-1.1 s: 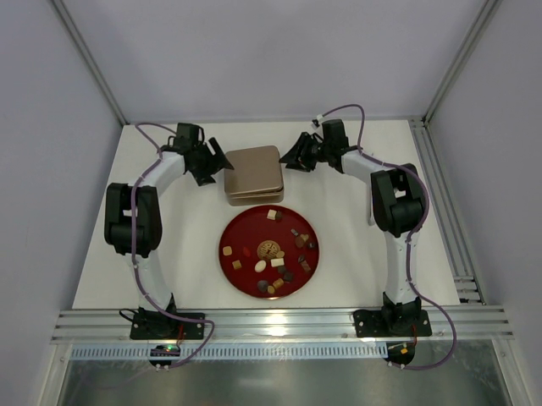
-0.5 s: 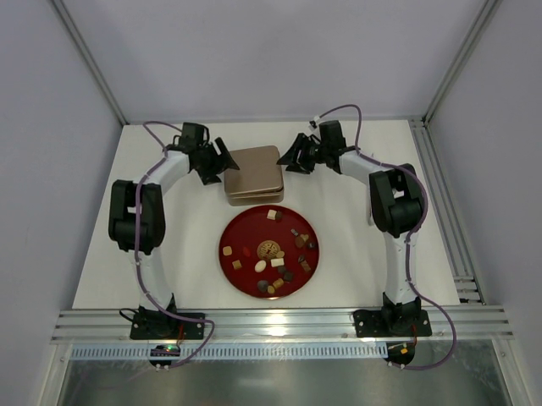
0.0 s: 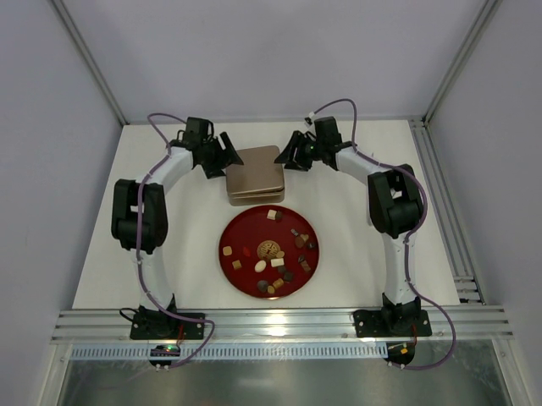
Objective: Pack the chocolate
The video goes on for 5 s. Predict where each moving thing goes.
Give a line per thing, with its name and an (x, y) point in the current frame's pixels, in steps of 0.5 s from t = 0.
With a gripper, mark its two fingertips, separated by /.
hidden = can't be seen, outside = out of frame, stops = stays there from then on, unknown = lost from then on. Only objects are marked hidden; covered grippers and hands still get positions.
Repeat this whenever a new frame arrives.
robot's left gripper: (226, 174)/(243, 164) (226, 175)/(243, 166) (227, 177)/(244, 168) (226, 179)/(244, 170) (226, 179)/(243, 171) (223, 182)/(239, 175) (223, 182)/(238, 175) (225, 178)/(239, 171) (224, 178)/(240, 170) (221, 176)/(240, 167) (211, 163)/(232, 153)
robot's right gripper: (275, 163)/(284, 168) (275, 166)/(282, 169) (277, 170)/(283, 172) (274, 171)/(282, 173) (271, 171)/(282, 172) (271, 169)/(282, 170) (272, 173)/(283, 173) (271, 171)/(282, 172) (270, 160)/(282, 163) (271, 159)/(282, 163) (281, 149)/(295, 153)

